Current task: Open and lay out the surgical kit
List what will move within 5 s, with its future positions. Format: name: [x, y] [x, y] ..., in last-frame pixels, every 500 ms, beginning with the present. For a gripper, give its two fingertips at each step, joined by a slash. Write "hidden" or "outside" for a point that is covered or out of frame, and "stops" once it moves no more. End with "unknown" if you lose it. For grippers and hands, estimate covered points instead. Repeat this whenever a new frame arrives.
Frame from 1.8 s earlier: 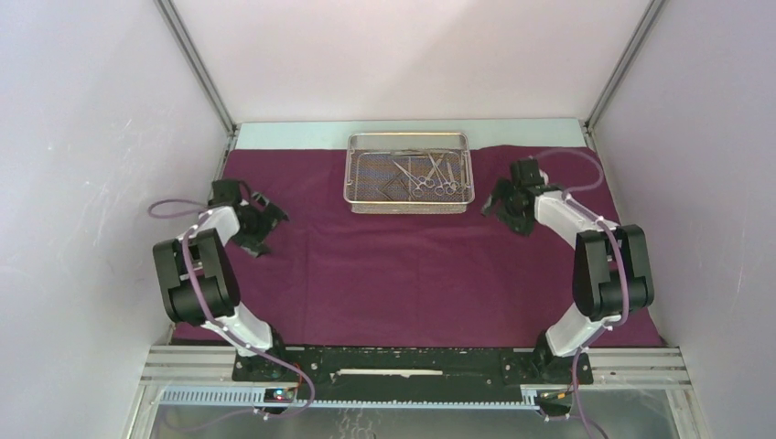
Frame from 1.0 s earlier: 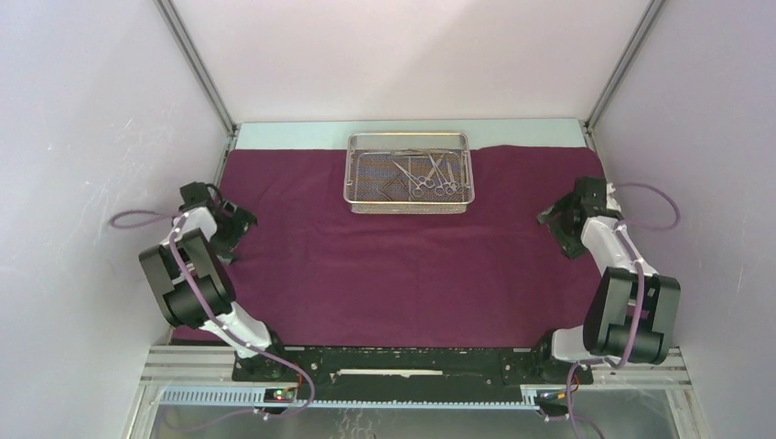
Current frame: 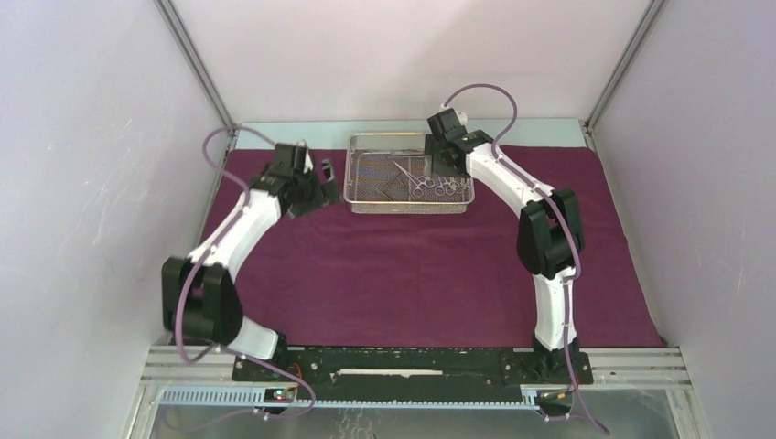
wire mesh instrument tray: [409, 173] [408, 173] [407, 173] [405, 176] [408, 201] [408, 208] [407, 212] [407, 216] stops
long steel forceps: [440, 176] [440, 176] [439, 176] [437, 178] [440, 202] [440, 208] [440, 211] [439, 215] stops
long steel forceps: [411, 176] [410, 176] [410, 177] [407, 179] [409, 203] [409, 210] [408, 212] [408, 215] stops
small steel scissors: [430, 173] [430, 174] [429, 175] [427, 177] [431, 202] [431, 208] [430, 211] [430, 214] stops
robot's left gripper: [311, 209]/[341, 199] [330, 168]/[352, 163] [345, 171]/[352, 170] [347, 172]/[349, 172] [347, 198]/[349, 198] [345, 205]/[347, 205] [344, 207]/[346, 206] [341, 217]/[343, 217] [339, 217]/[351, 215] [325, 208]/[352, 201] [323, 214]/[354, 207]
robot's right gripper: [434, 173]/[458, 173] [467, 171]/[491, 173] [462, 182]/[470, 182] [466, 183]/[466, 183] [475, 210]/[475, 210] [471, 217]/[472, 217] [471, 218]/[472, 218] [470, 228]/[471, 228] [459, 222]/[478, 224] [457, 227]/[475, 228] [458, 231]/[477, 232]

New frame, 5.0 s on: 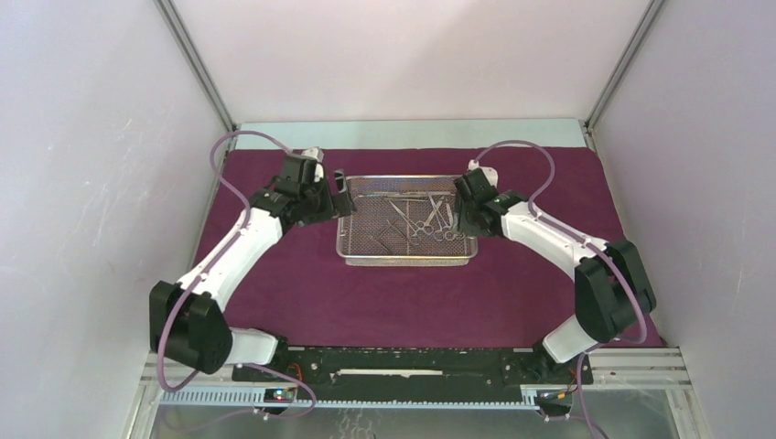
robot's left gripper: [324, 216]/[355, 209] [324, 230]/[354, 225] stops
robot's right gripper: [459, 230]/[477, 232] [459, 225]/[478, 226] [436, 206]/[451, 204] [436, 210]/[446, 207] [433, 204]/[440, 202] [433, 207]/[439, 205] [430, 200]/[436, 199] [432, 200]/[432, 200] [436, 198]/[436, 198] [437, 196]/[437, 196] [440, 185]/[440, 185]

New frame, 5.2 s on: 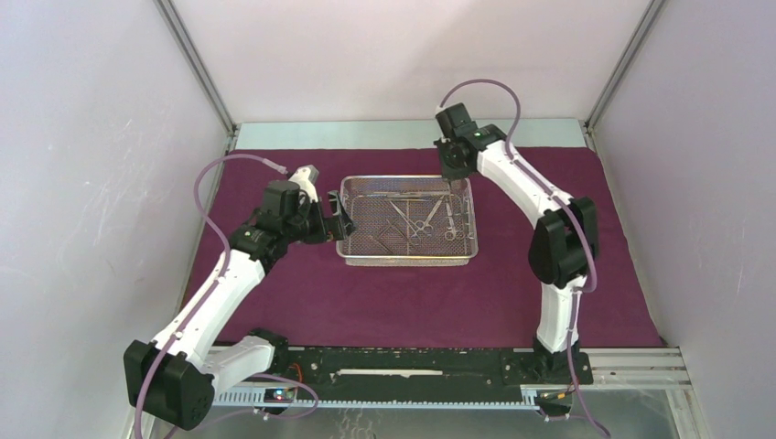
long steel forceps: [455, 204] [498, 208] [507, 212] [514, 215] [514, 216] [514, 217] [514, 217] [514, 217] hidden hidden hidden
robot's right gripper: [450, 178]/[450, 178] [499, 180]/[499, 180] [513, 183]/[513, 183] [513, 189]/[513, 189] [512, 192]/[512, 192] [509, 193]/[517, 193] [503, 192]/[523, 192] [466, 186]/[495, 183] [425, 195]/[451, 189] [400, 208]/[421, 200] [398, 211]/[413, 204]

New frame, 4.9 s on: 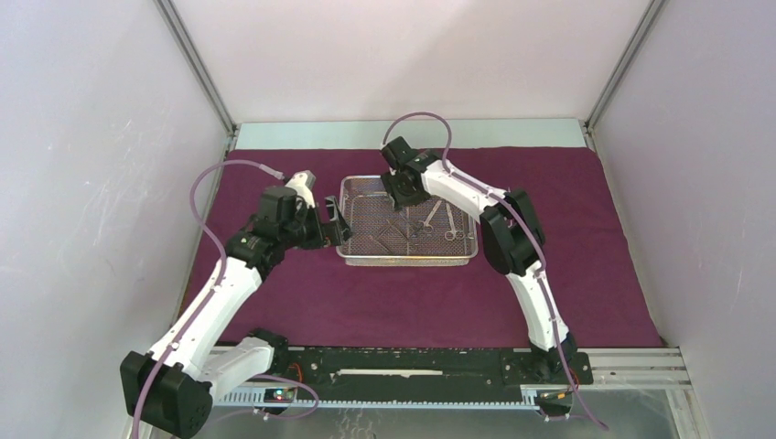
long steel forceps: [407, 219] [409, 221] [410, 223] [409, 224] [409, 224] [411, 224] [419, 224] stops
robot's right gripper: [398, 210]/[414, 204] [398, 216]/[410, 211] [400, 216]/[403, 215] [402, 215]/[402, 215] [405, 215]/[405, 215] [407, 208]/[407, 208] [409, 208]/[409, 208] [411, 208]/[418, 206] [413, 210]/[415, 210] stops

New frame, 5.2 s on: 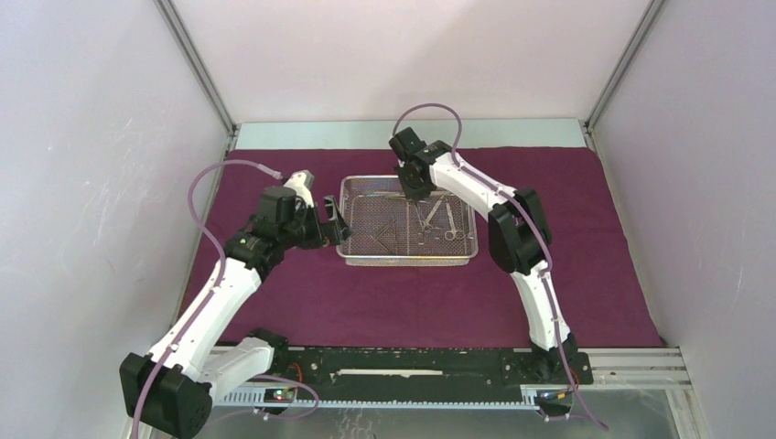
long steel forceps: [424, 222] [426, 214] [446, 203] [487, 201] [497, 207] [495, 211] [491, 214] stops
robot's right gripper: [416, 200]/[416, 200] [416, 190]/[416, 190] [437, 174]/[437, 174] [488, 174]/[488, 174] [498, 178]/[498, 178] [496, 186]/[496, 186] [490, 191]/[490, 191] [488, 193]/[488, 193] [488, 193]/[488, 193] [483, 194]/[493, 195] [477, 191]/[502, 193]

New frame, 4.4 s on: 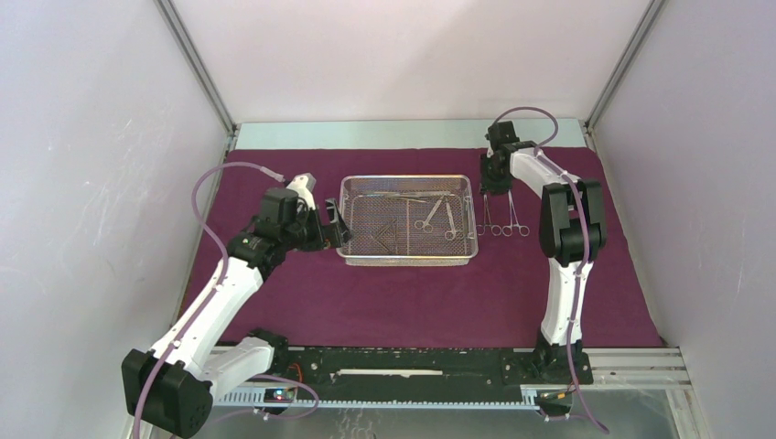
robot's right gripper: [484, 194]/[492, 194] [478, 192]/[500, 193] [465, 182]/[493, 183] [415, 194]/[442, 190] [417, 204]/[438, 203] [427, 210]/[441, 210] [431, 212]/[436, 212] [432, 212]/[432, 212] [430, 220]/[430, 220] [429, 219]/[429, 219] [429, 209]/[429, 209]

